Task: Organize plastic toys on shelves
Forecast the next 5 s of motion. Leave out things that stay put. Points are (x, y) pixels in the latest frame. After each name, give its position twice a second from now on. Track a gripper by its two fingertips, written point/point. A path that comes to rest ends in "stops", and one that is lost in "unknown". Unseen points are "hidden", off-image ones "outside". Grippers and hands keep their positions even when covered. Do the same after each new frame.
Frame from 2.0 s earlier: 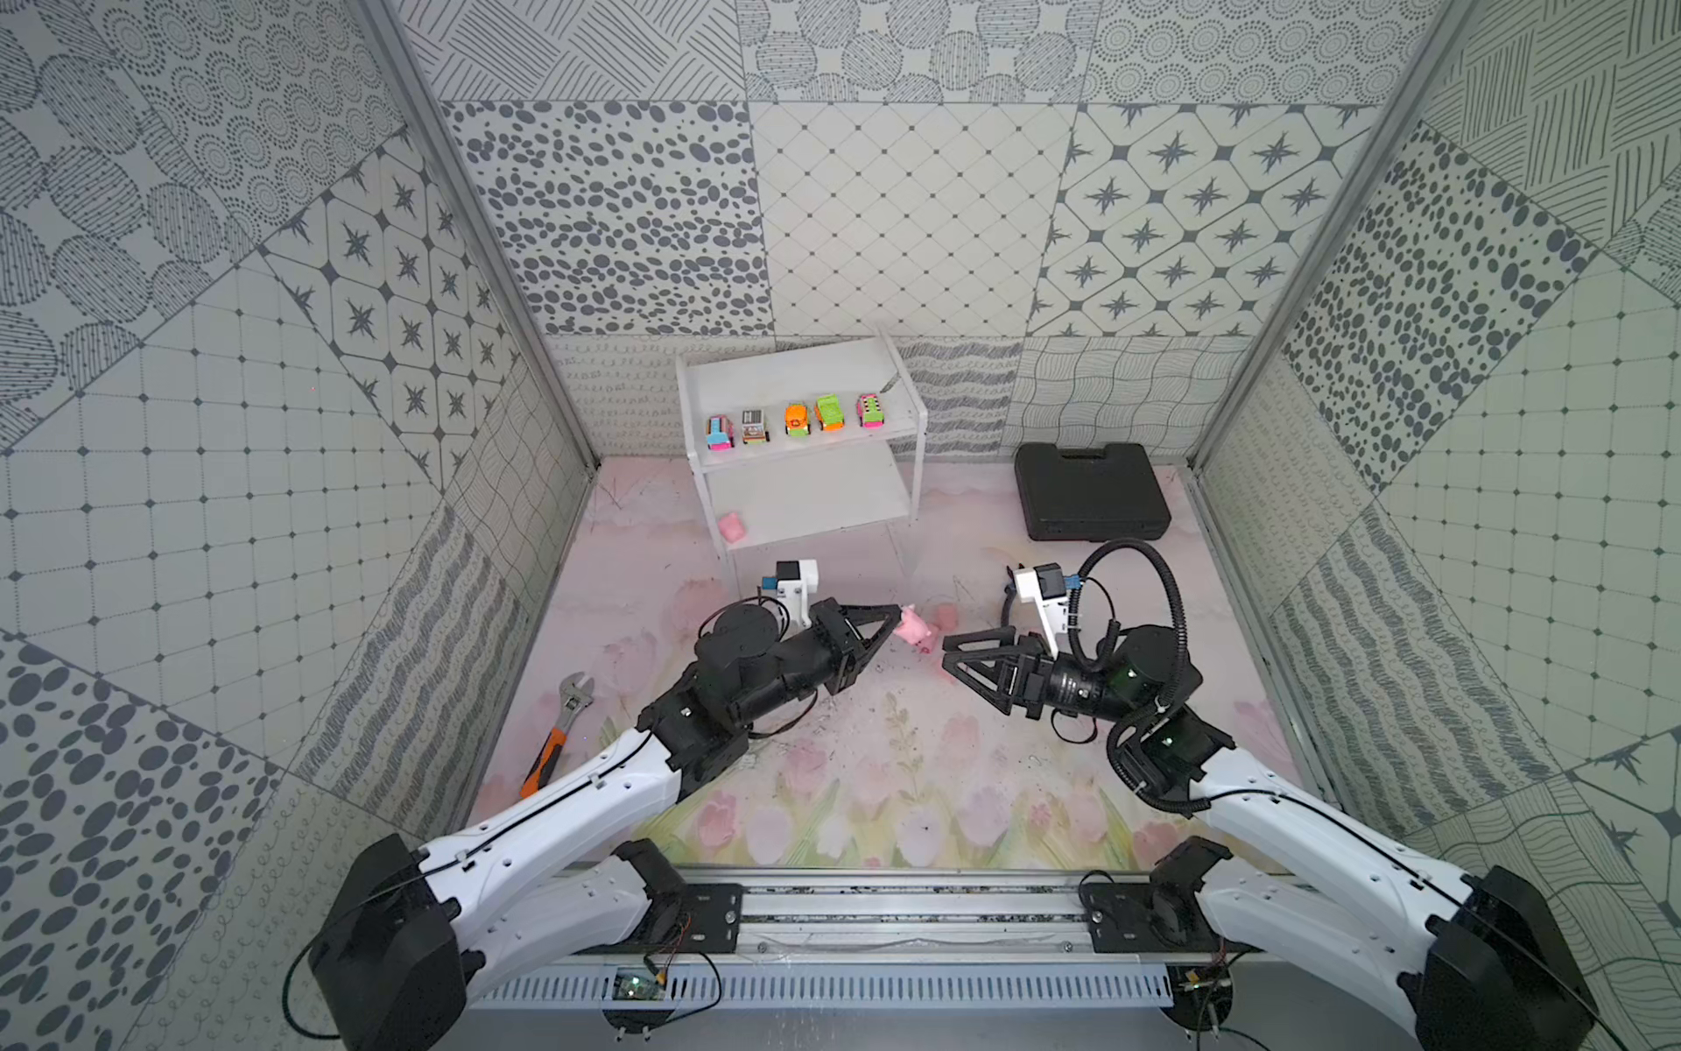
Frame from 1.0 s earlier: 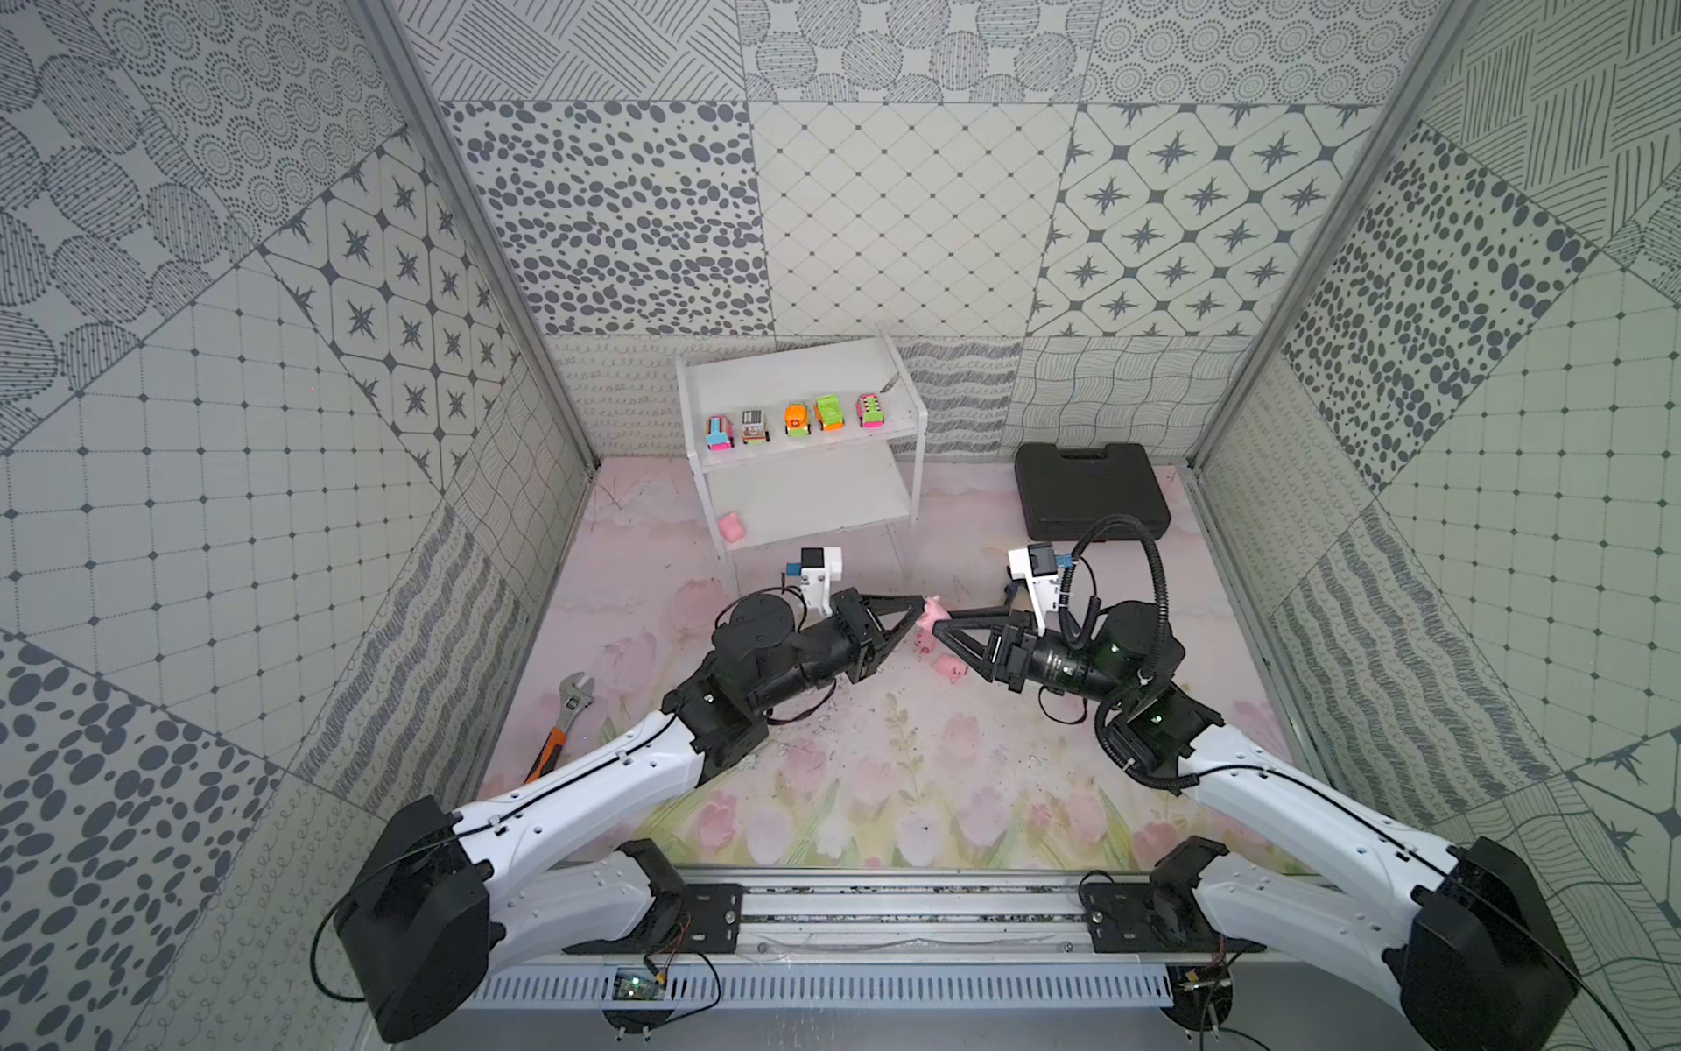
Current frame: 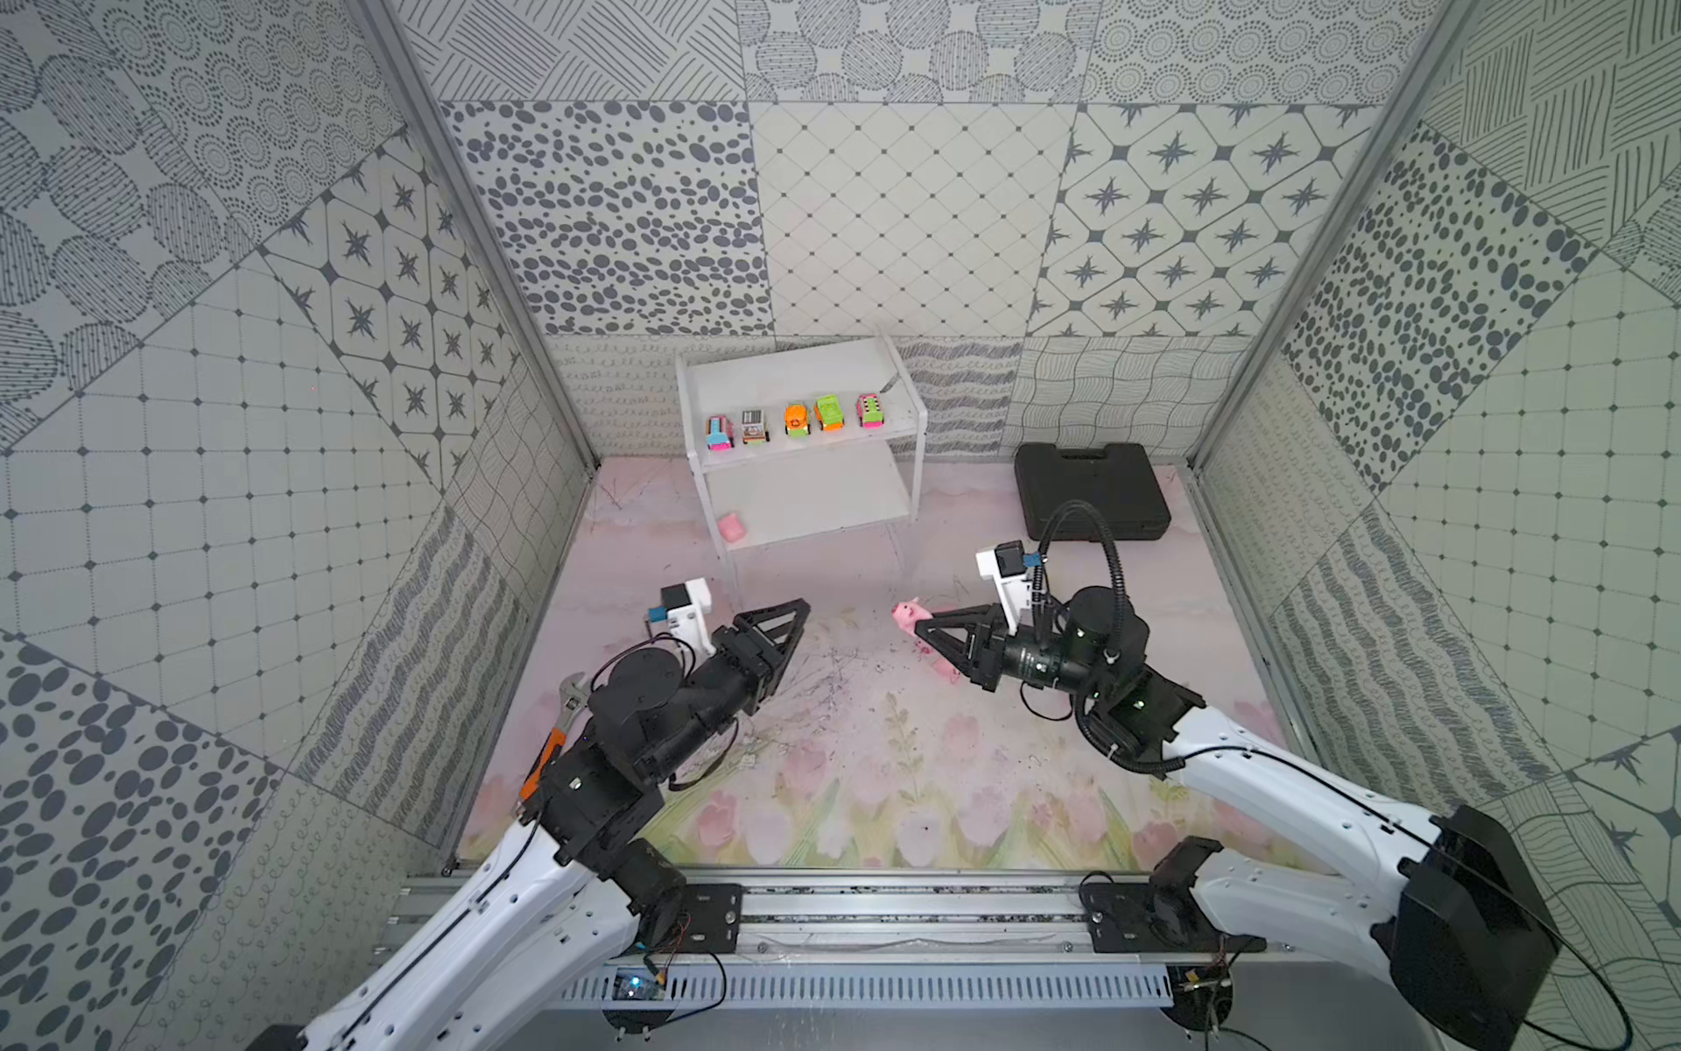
pink toy pig: (909, 615) (828, 574) (774, 537) (762, 518) stops
robot's left gripper: (802, 625)/(808, 605) (682, 710)/(700, 684) (646, 747)/(669, 722) (643, 751)/(668, 726) (643, 751)/(667, 727) (643, 751)/(668, 727) (643, 751)/(668, 727) (643, 751)/(667, 727) (674, 748)/(706, 719) (780, 733)/(811, 704) (803, 717)/(827, 688)
robot's right gripper: (916, 628)/(920, 623) (811, 583)/(820, 578) (771, 546)/(781, 541) (759, 527)/(772, 522) (757, 530)/(775, 524) (752, 532)/(775, 524) (751, 537)/(774, 528) (750, 545)/(782, 531) (841, 604)/(874, 579) (965, 674)/(993, 670) (953, 678)/(976, 679)

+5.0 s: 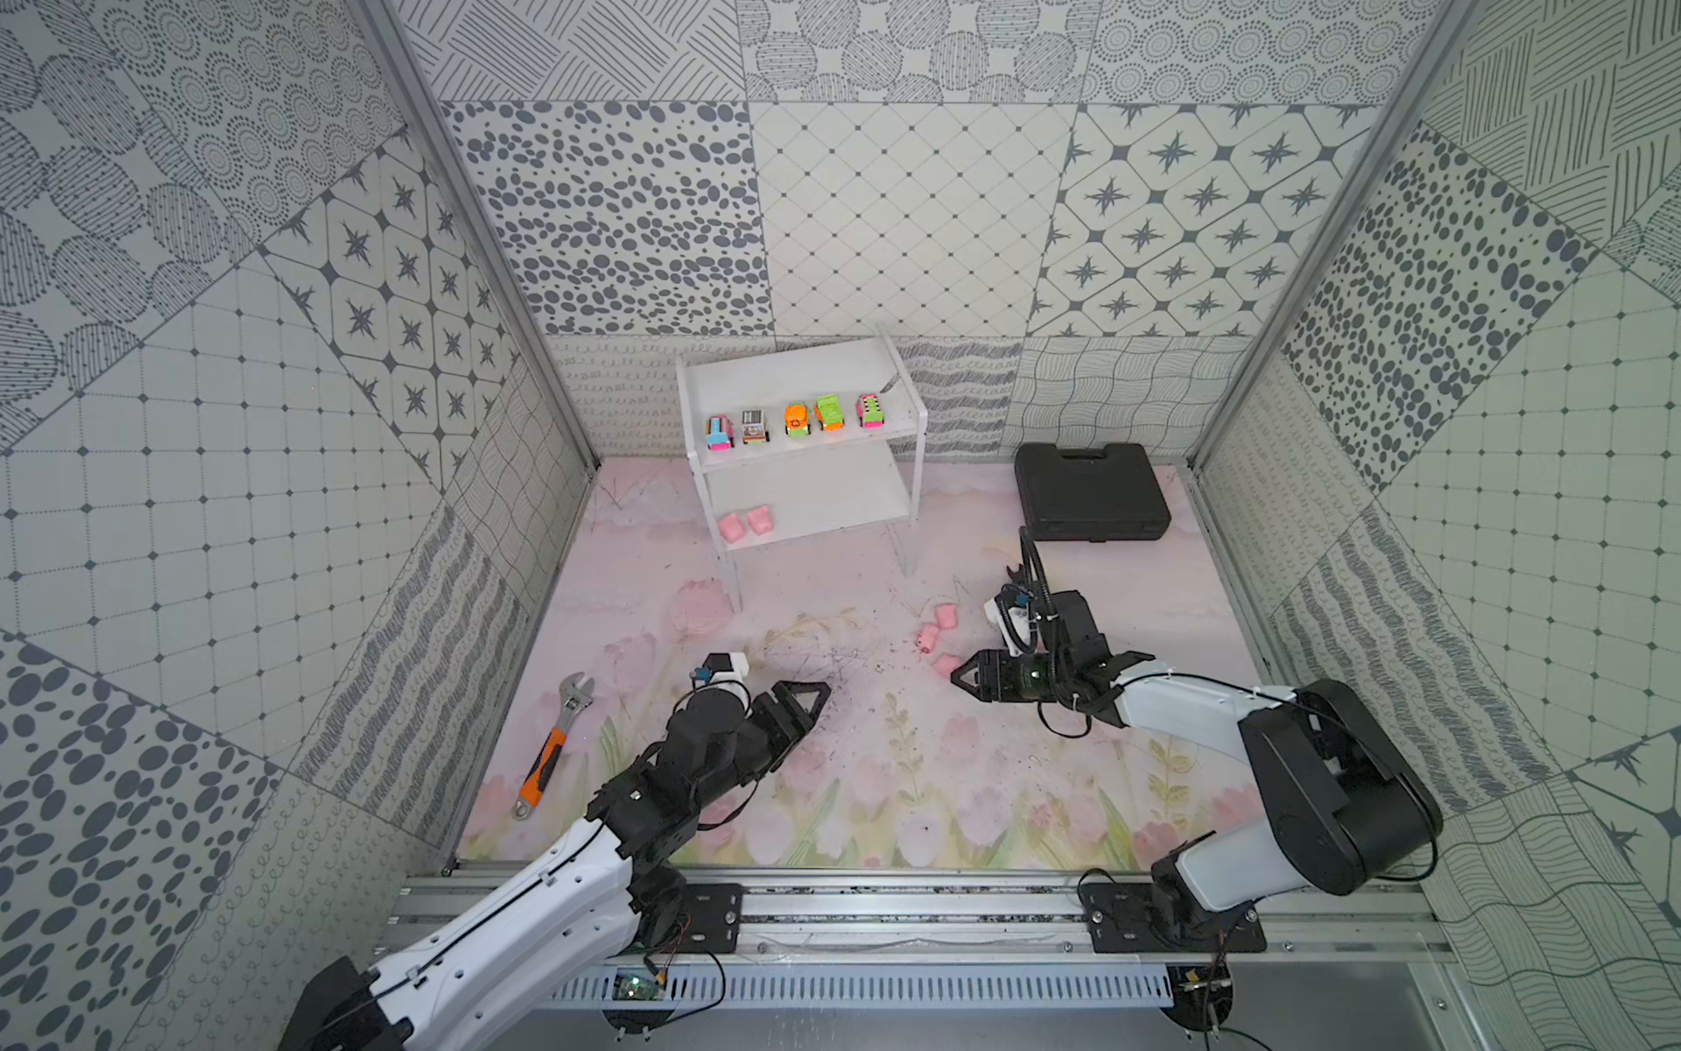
pink toy pig: (951, 667) (951, 667) (947, 650) (911, 715) (911, 728) (911, 738) (911, 738) (910, 738) (905, 734) (884, 702) (867, 638)
robot's left gripper: (803, 717)/(827, 688) (791, 717)/(810, 688) (799, 692)/(825, 671) (846, 670)/(877, 691) (893, 731)/(908, 753) (898, 742)/(909, 761) (892, 734)/(905, 756) (892, 737)/(904, 759) (898, 750)/(900, 754) (870, 704)/(873, 706) (844, 597)/(846, 596)
robot's right gripper: (953, 678)/(976, 679) (946, 666)/(962, 669) (956, 652)/(966, 651) (917, 721)/(920, 706) (914, 743)/(914, 724) (913, 752)/(913, 733) (912, 755)/(912, 736) (912, 755)/(911, 737) (912, 755)/(912, 723) (951, 658)/(966, 619) (894, 625)/(900, 611)

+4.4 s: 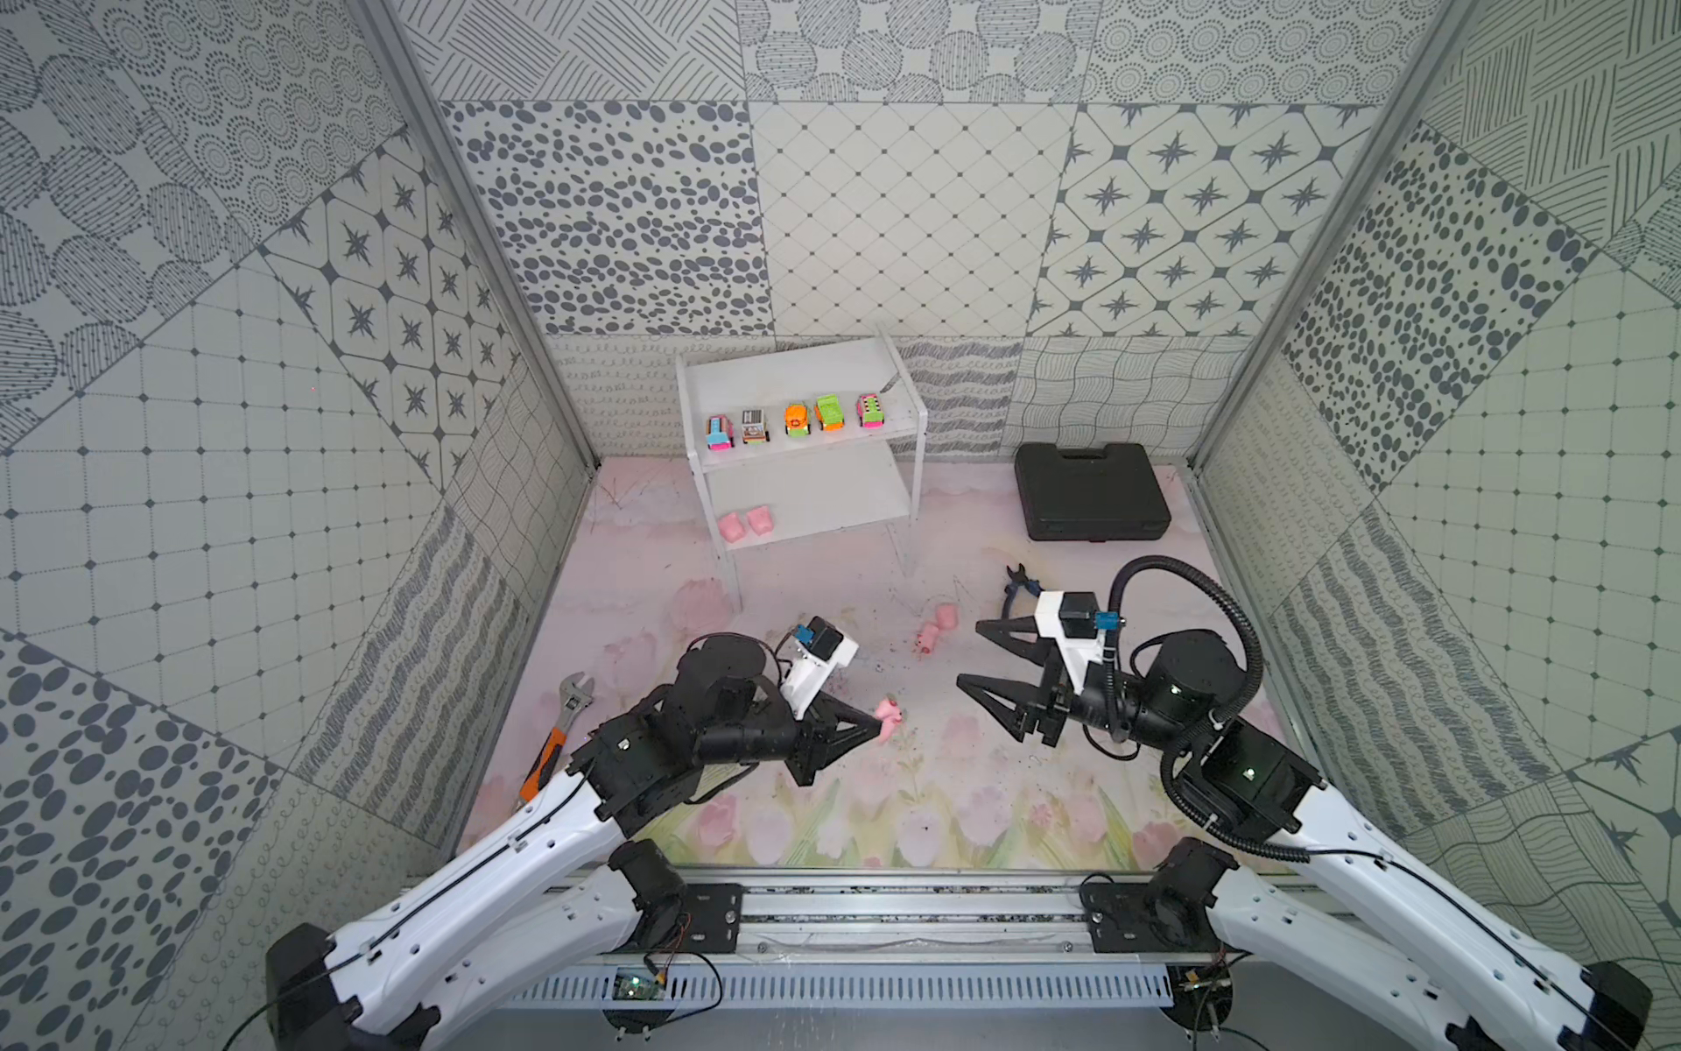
pink toy pig: (888, 715) (871, 651) (853, 587) (843, 549) (843, 551) (842, 560) (841, 570) (832, 565) (810, 539) (793, 516) (791, 510)
robot's left gripper: (875, 725)/(878, 728) (845, 610)/(847, 610) (845, 566)/(846, 564) (845, 561)/(845, 559) (846, 565)/(846, 563) (845, 564)/(845, 563) (754, 605)/(752, 582) (662, 677)/(700, 643) (619, 719)/(668, 686) (608, 729)/(659, 697) (608, 730)/(660, 697)
robot's right gripper: (954, 679)/(973, 630) (907, 624)/(912, 611) (873, 606)/(880, 597) (860, 576)/(865, 573) (858, 565)/(860, 564) (856, 561)/(856, 561) (864, 579)/(866, 579) (828, 574)/(832, 573) (795, 524)/(800, 522) stops

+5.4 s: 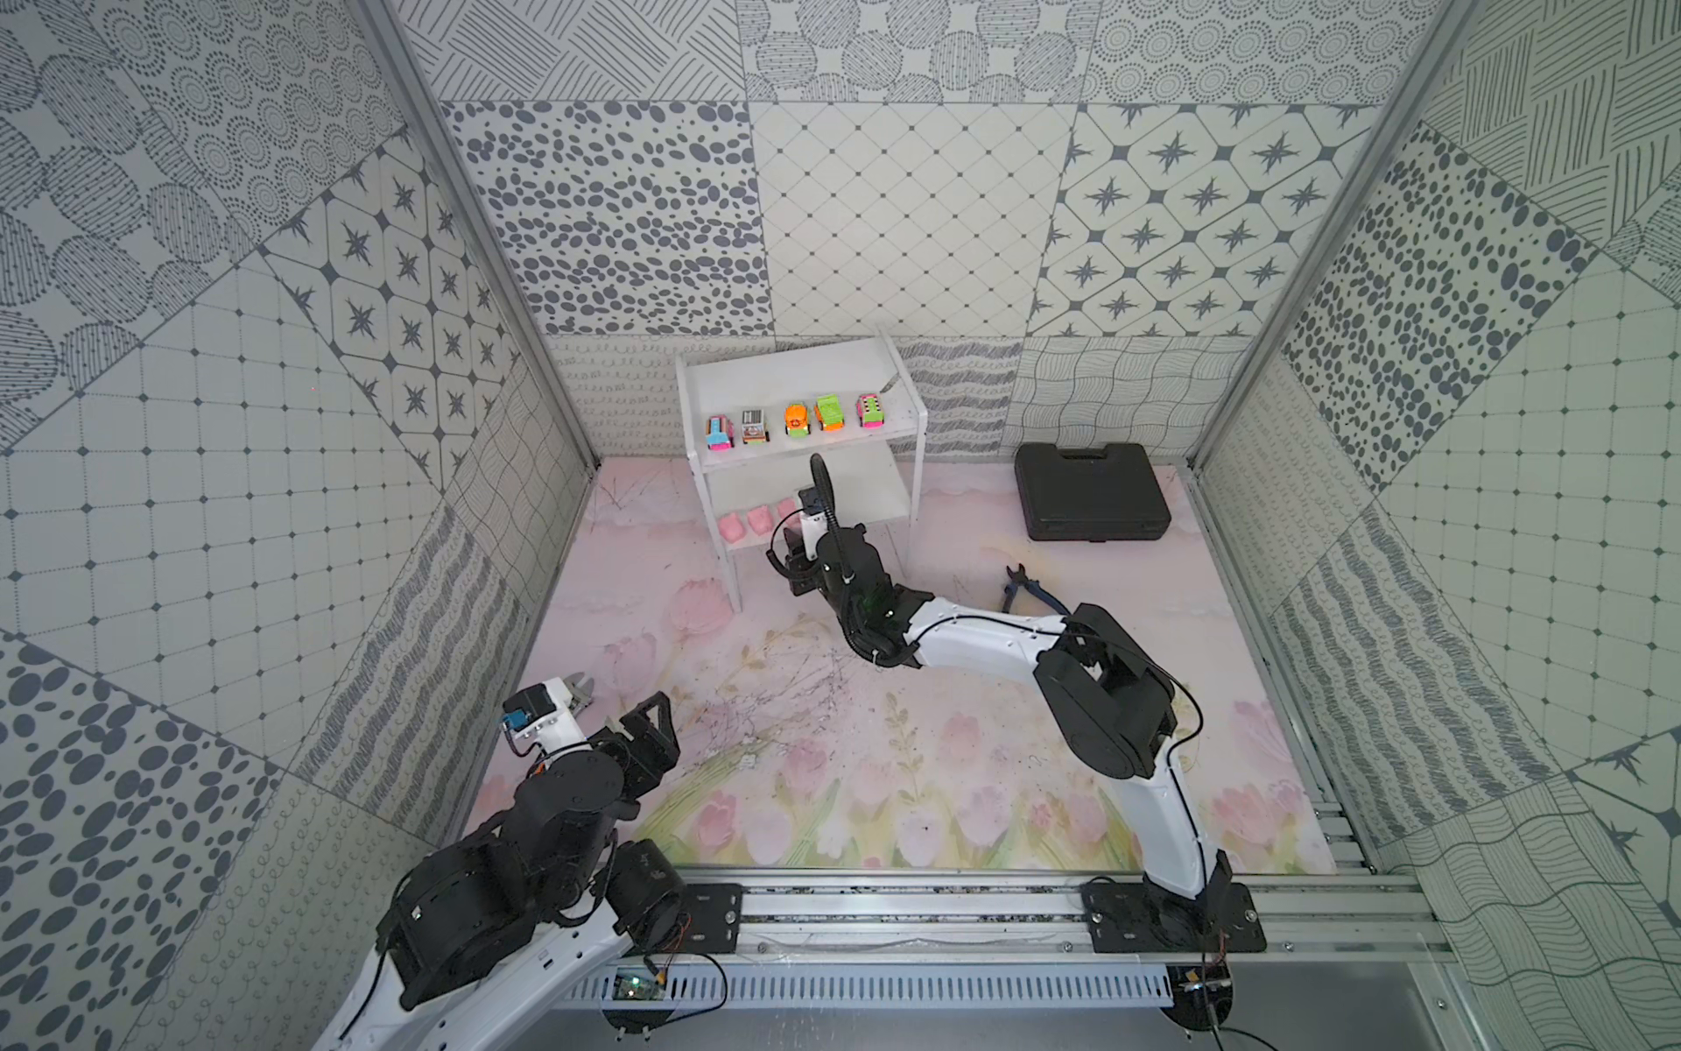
pink toy pig: hidden hidden hidden hidden hidden (927, 638) (927, 638) (927, 638) (929, 637) (942, 625) (964, 604)
robot's left gripper: (611, 730)/(664, 698) (613, 730)/(666, 698) (614, 730)/(667, 698) (630, 726)/(691, 694) (729, 730)/(782, 705) (799, 714)/(841, 688) (842, 693)/(879, 669) (819, 695)/(854, 669) (788, 699)/(820, 672) (825, 693)/(849, 672) (927, 633)/(945, 615)
robot's right gripper: (785, 531)/(805, 523) (785, 540)/(804, 531) (806, 543)/(823, 529) (824, 562)/(846, 543) (957, 643)/(1007, 626) (966, 633)/(989, 642) (926, 641)/(946, 652) (927, 634)/(941, 644) (927, 632)/(931, 636) (948, 627)/(950, 630) (977, 599)/(978, 603)

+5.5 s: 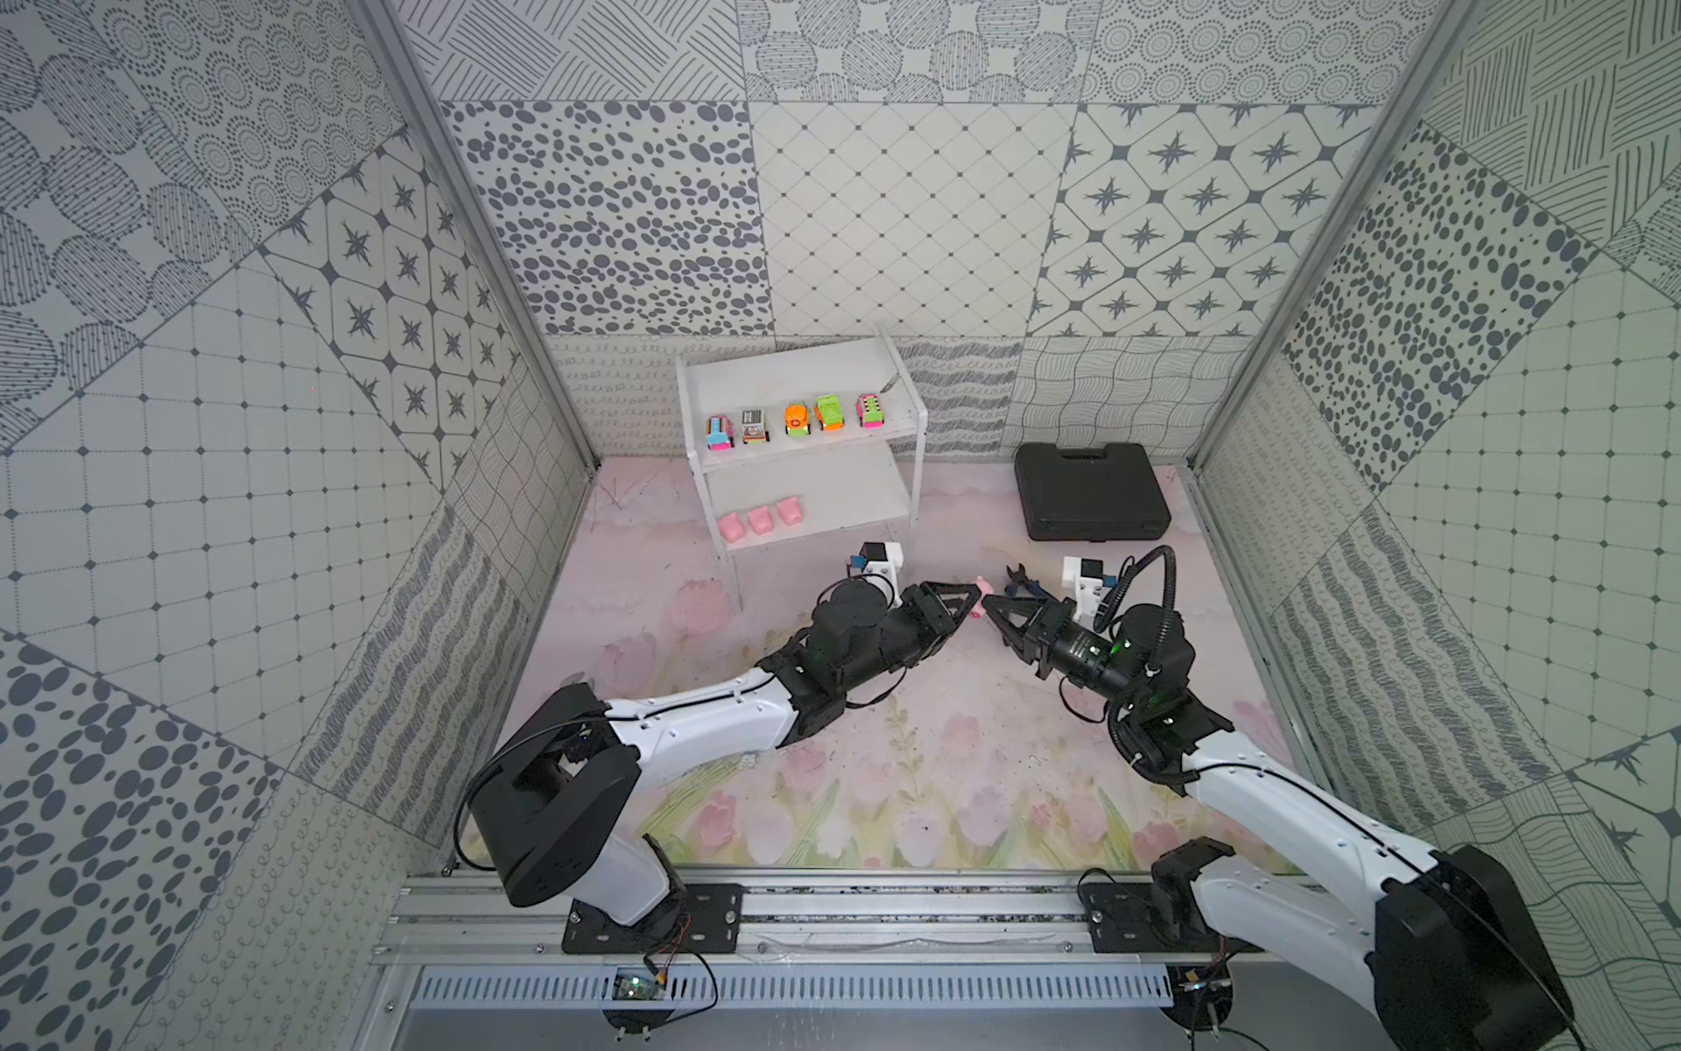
pink toy pig: (982, 591) (959, 601) (936, 611) (907, 665) (887, 725) (884, 742) (882, 742) (880, 738) (855, 643) (834, 562) (827, 536)
robot's left gripper: (971, 605)/(982, 593) (978, 599)/(980, 597) (942, 599)/(945, 598) (893, 666)/(895, 670) (875, 726)/(876, 731) (875, 736)/(875, 741) (875, 738)/(875, 743) (870, 719)/(875, 749) (739, 681)/(794, 716) (674, 707)/(736, 698) (667, 710)/(731, 697)
robot's right gripper: (983, 600)/(984, 604) (986, 597)/(986, 603) (995, 600)/(1003, 609) (940, 722)/(944, 639) (919, 735)/(914, 685) (899, 760)/(893, 724) (893, 755)/(889, 735) (890, 742)/(889, 734) (892, 684)/(893, 678) (831, 559)/(835, 556) (823, 518)/(828, 515)

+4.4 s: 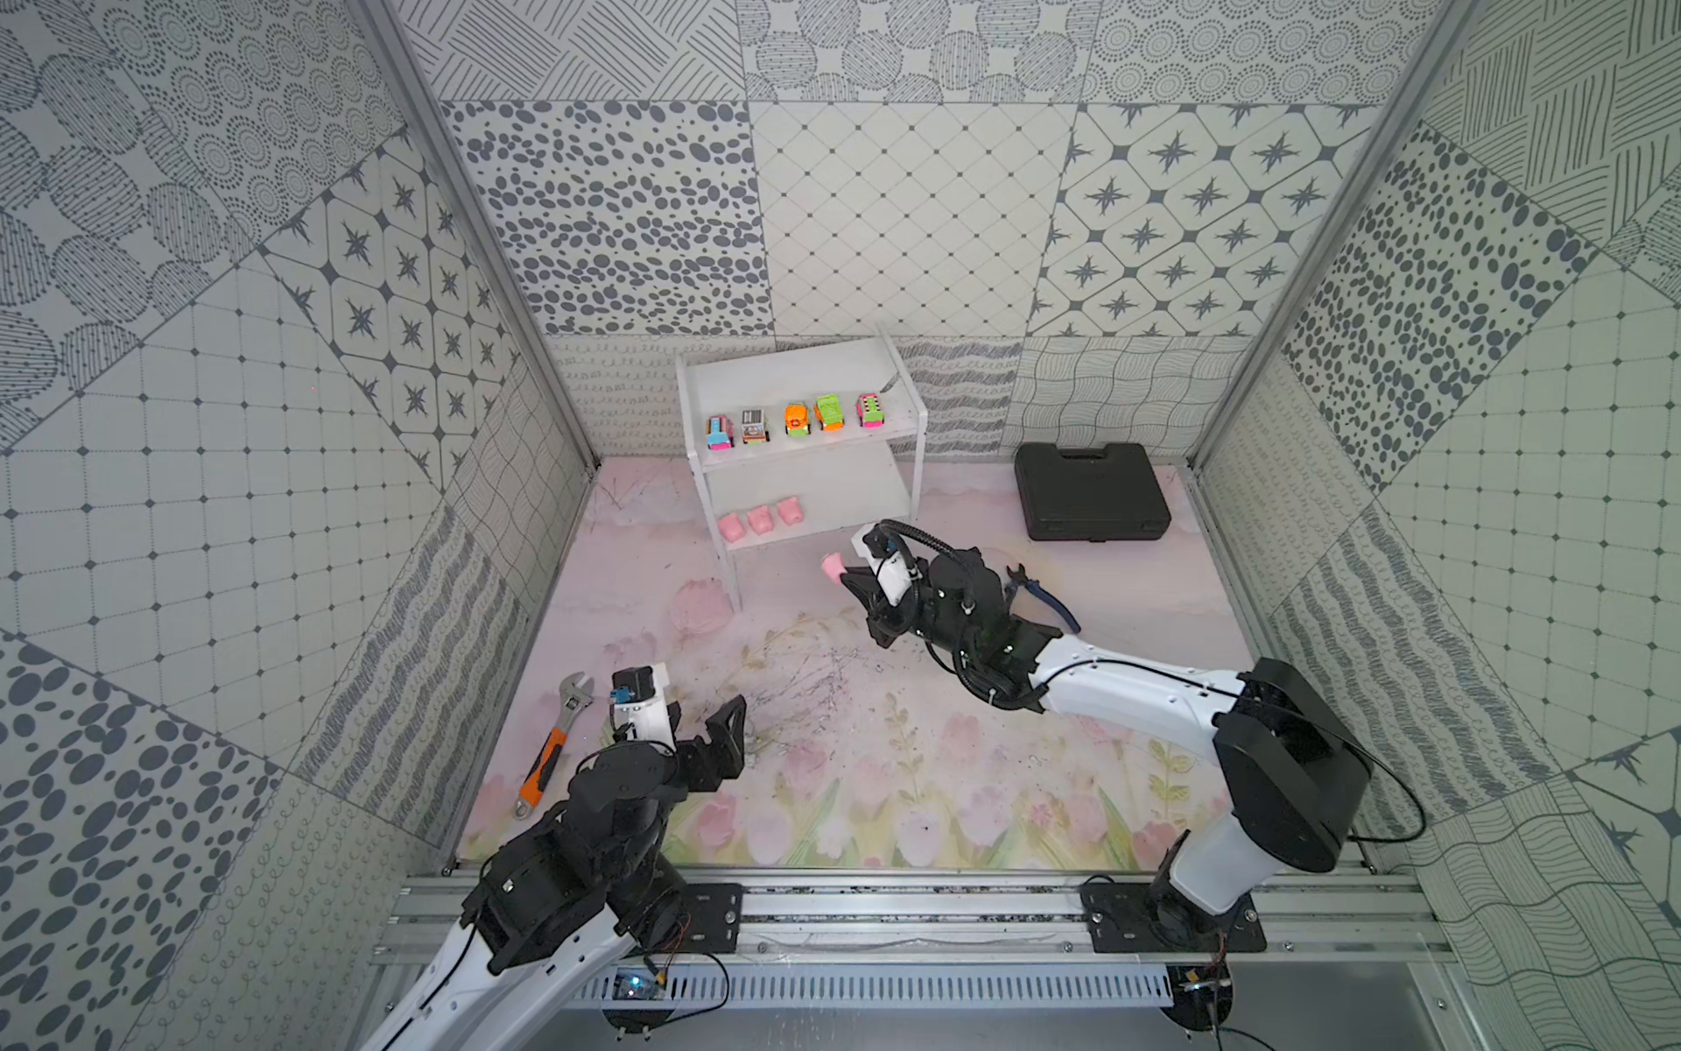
pink toy pig: (835, 568) (829, 541) (822, 515) stops
robot's left gripper: (679, 706)/(741, 701) (669, 709)/(732, 697) (664, 713)/(728, 700) (664, 714)/(728, 701) (664, 714)/(728, 701) (664, 714)/(728, 701) (739, 717)/(784, 701) (793, 725)/(825, 696) (784, 703)/(811, 676) (770, 694)/(805, 671) (769, 695)/(806, 673)
robot's right gripper: (841, 577)/(845, 573) (823, 524)/(827, 521) (822, 510)/(827, 508) (820, 518)/(825, 516) (814, 519)/(830, 514) (822, 539)/(853, 527) (996, 581)/(1023, 577) (972, 656)/(991, 665) (950, 627)/(969, 636) (942, 615)/(957, 622) (944, 618)/(952, 621)

